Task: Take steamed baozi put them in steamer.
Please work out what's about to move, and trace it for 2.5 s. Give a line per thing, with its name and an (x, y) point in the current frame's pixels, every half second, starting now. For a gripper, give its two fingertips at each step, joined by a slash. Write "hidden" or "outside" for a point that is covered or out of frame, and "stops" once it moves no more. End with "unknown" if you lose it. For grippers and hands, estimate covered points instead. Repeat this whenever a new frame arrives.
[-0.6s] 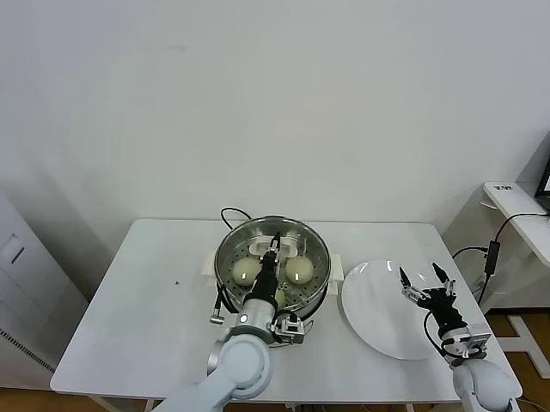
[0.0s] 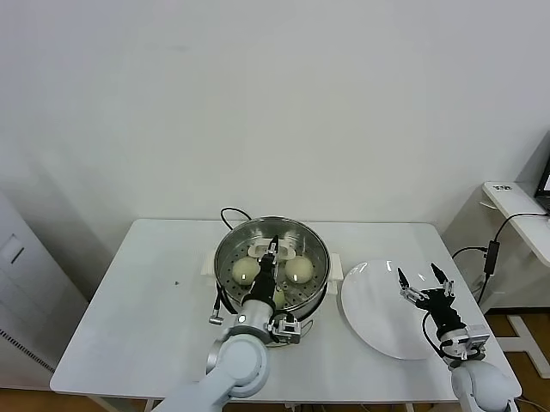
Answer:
left gripper: (276, 235)/(273, 252) (265, 229)/(262, 253) (215, 217)/(232, 235) (166, 204)/(203, 217) (151, 229)/(187, 236) (136, 253)/(170, 256)

